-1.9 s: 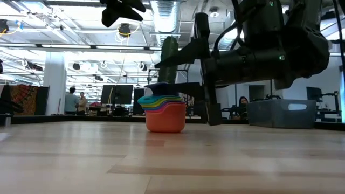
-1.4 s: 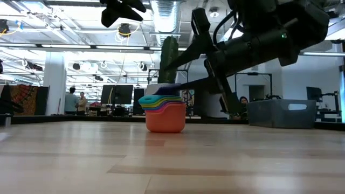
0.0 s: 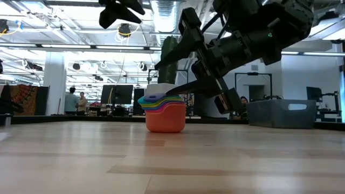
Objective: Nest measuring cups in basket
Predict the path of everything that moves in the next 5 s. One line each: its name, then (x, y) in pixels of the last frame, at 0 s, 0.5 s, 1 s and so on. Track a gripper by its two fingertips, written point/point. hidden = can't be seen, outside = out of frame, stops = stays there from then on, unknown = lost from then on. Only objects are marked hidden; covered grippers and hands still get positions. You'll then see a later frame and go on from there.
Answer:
robot's left gripper: (143, 21)/(145, 14) (132, 38)/(135, 32) (155, 71)/(167, 59) (143, 88)/(169, 66) (142, 82)/(166, 66) (145, 88)/(169, 75) (156, 87)/(180, 70) (130, 72)/(153, 60) (135, 61)/(155, 48) (145, 74)/(167, 64) (148, 90)/(181, 79)
robot's right gripper: (156, 67)/(167, 93) (179, 72)/(194, 92) (239, 80)/(250, 91) (282, 78)/(295, 89) (296, 77)/(308, 89) (301, 75)/(313, 88) (296, 75)/(306, 88) (269, 71)/(279, 84) (263, 45)/(270, 57) (275, 45)/(282, 56) (282, 47)/(290, 57)

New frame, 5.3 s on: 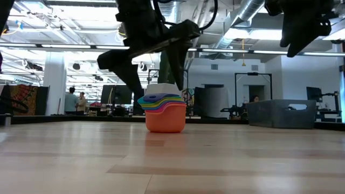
stack of colorful measuring cups: (164, 114) (164, 114) (164, 114) (167, 111) (166, 108) (168, 105) (186, 97) (202, 51) (215, 40) (218, 41) (233, 54)
small purple measuring cup: (161, 99) (161, 99) (161, 99) (166, 97) (169, 96) (173, 94) (189, 85) (204, 38) (215, 28) (217, 31) (232, 44)
robot's left gripper: (145, 100)/(181, 90) (144, 116)/(182, 108) (150, 121)/(174, 117) (157, 121)/(168, 119) (159, 121)/(166, 120) (162, 121)/(167, 120) (188, 105)/(190, 104) (210, 52)/(212, 49) (224, 35)/(225, 33) (222, 37)/(223, 35) (243, 50)/(243, 47)
robot's right gripper: (283, 47)/(291, 57) (284, 47)/(291, 58) (284, 48)/(292, 58) (284, 48)/(292, 58) (285, 48)/(294, 58) (287, 48)/(296, 58) (285, 49)/(295, 59) (253, 11)/(261, 38) outside/(258, 18) (250, 20)/(258, 32) (249, 22)/(255, 31)

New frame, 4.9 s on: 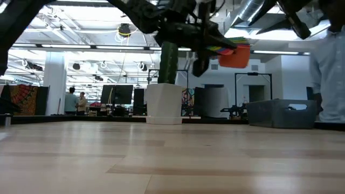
stack of colorful measuring cups: (231, 52) (242, 59) (253, 66) (259, 67) (263, 63) (266, 60) (254, 58) (230, 56) (210, 62) (196, 82) (181, 102)
small purple measuring cup: (230, 42) (241, 49) (252, 57) (259, 57) (263, 53) (266, 49) (254, 46) (231, 44) (211, 50) (195, 70) (180, 89)
robot's left gripper: (237, 47)/(237, 46) (269, 57)/(269, 54) (277, 64)/(277, 62) (271, 66)/(271, 64) (269, 53)/(270, 51) (272, 60)/(273, 59) (269, 39)/(270, 37) (241, 39)/(242, 37) (219, 60)/(219, 58) (192, 95)/(193, 93) (182, 102)/(183, 100)
robot's right gripper: (248, 25)/(255, 35) (257, 9)/(262, 17) (260, 12)/(266, 19) (263, 25)/(269, 30) (265, 25)/(271, 30) (278, 24)/(284, 29) (288, 19)/(293, 25) (284, 19)/(288, 26) (266, 14)/(270, 23) (241, 15)/(246, 25) (227, 14)/(233, 25)

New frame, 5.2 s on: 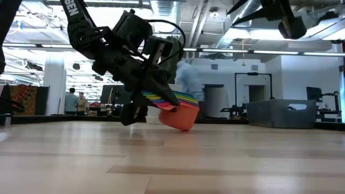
stack of colorful measuring cups: (175, 110) (171, 111) (168, 110) (165, 111) stops
small purple measuring cup: (174, 97) (170, 97) (165, 95) (161, 97) (159, 99) stops
robot's left gripper: (177, 108)/(178, 105) (175, 111)/(177, 107) (166, 112)/(176, 90) (148, 111)/(162, 81) (138, 112)/(152, 82) (120, 94)/(130, 72) (124, 103)/(124, 102) (137, 107)/(137, 107) (142, 102)/(142, 102) (143, 100)/(143, 100) (132, 111)/(132, 111)
robot's right gripper: (227, 14)/(233, 25) (228, 16)/(234, 27) (219, 28)/(232, 49) (209, 57)/(228, 80) (201, 78)/(221, 100) (206, 94)/(226, 110) (183, 111)/(189, 116) (179, 114)/(181, 115) (175, 112)/(176, 113) (167, 106)/(169, 107) (178, 110)/(180, 112)

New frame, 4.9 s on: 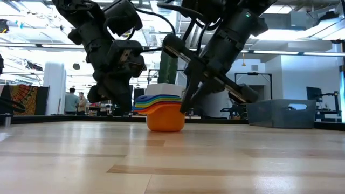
stack of colorful measuring cups: (162, 113) (162, 113) (162, 113) (162, 113) (164, 113) (167, 113) stops
small purple measuring cup: (159, 100) (159, 100) (159, 100) (159, 100) (161, 100) (169, 100) (173, 100) stops
robot's left gripper: (131, 110)/(131, 110) (135, 116)/(135, 116) (142, 112)/(142, 112) (140, 112)/(140, 112) (141, 111)/(141, 111) (152, 103)/(152, 103) (164, 91)/(164, 91) (133, 81)/(133, 81) (103, 61)/(103, 61) (93, 52)/(93, 52) (91, 53)/(91, 53)
robot's right gripper: (180, 111)/(182, 113) (174, 108)/(175, 109) (169, 111)/(170, 112) (156, 109)/(157, 110) (176, 112)/(179, 114) (198, 103)/(202, 105) (218, 88)/(227, 92) (193, 73)/(216, 88) (154, 66)/(185, 78) (155, 76)/(197, 86) (158, 90)/(200, 97)

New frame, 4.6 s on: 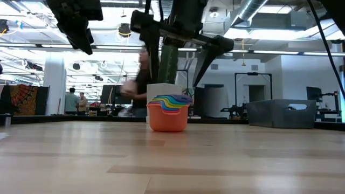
stack of colorful measuring cups: (169, 113) (169, 113) (168, 113) (168, 113) (168, 113) (169, 113) (170, 113) (173, 110) (178, 107) (179, 107) (178, 110)
small purple measuring cup: (173, 100) (173, 100) (171, 100) (171, 100) (171, 100) (171, 100) (171, 100) (174, 96) (180, 90) (181, 91) (179, 95)
robot's right gripper: (155, 78)/(197, 87) (155, 91)/(197, 98) (148, 104)/(191, 111) (153, 109)/(186, 114) (155, 116)/(185, 120) (161, 117)/(184, 120) (164, 117)/(182, 119) (170, 117)/(187, 118) (178, 103)/(193, 104) (175, 103)/(199, 104) (169, 108)/(193, 109)

